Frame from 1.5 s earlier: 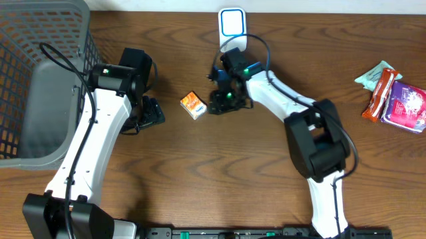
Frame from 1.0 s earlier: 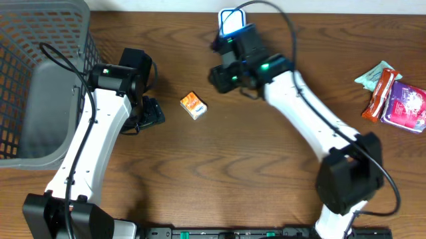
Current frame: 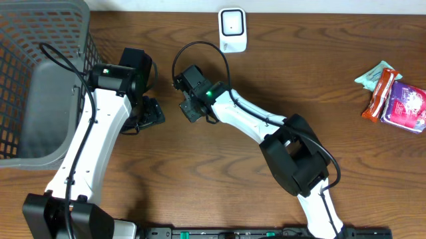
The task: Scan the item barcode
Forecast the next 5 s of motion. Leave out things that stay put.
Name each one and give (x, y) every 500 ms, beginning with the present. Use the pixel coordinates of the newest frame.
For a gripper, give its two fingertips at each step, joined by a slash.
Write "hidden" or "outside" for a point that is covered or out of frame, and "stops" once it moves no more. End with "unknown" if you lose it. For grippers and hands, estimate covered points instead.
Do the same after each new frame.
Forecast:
small orange tissue pack: hidden hidden hidden (242, 112) (241, 112) (239, 97) (243, 32) hidden hidden (371, 82) (382, 94)
robot's right gripper: (194, 106)/(194, 106) (209, 97)/(209, 97) (249, 107)/(249, 107) (267, 94)/(273, 98) (241, 109)/(251, 110) (240, 111)/(240, 111) (249, 32)/(249, 32) (255, 17)/(255, 17) (296, 34)/(296, 34) (384, 75)/(398, 78) (383, 75)/(421, 90)

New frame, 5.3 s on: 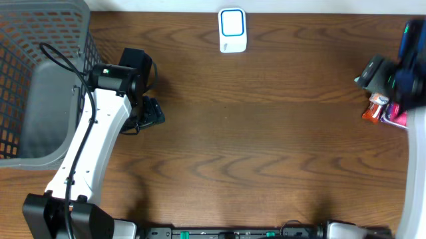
robot's right gripper: (369, 78)/(412, 97) (309, 164)/(348, 172) (310, 191)/(349, 198) (308, 184)/(347, 188) (308, 182)/(347, 179) (316, 195)/(356, 188) (315, 194)/(355, 186) (310, 188)/(349, 180) (310, 187)/(349, 179) (317, 187)/(359, 179) (306, 159)/(345, 152)

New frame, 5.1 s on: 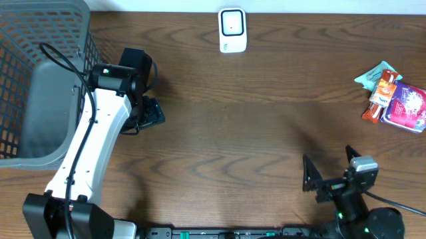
robot's left gripper: (117, 134)/(151, 121) (117, 134)/(151, 121) (117, 134)/(151, 121) (117, 134)/(151, 121) (117, 134)/(151, 121) (117, 134)/(151, 121) (117, 134)/(151, 121) (113, 133)/(148, 119) (115, 144)/(147, 133) (109, 147)/(141, 139) (106, 132)/(138, 129)
robot's right gripper: (305, 154)/(344, 147) (303, 135)/(341, 130) (302, 133)/(339, 130) (299, 137)/(334, 135) stops

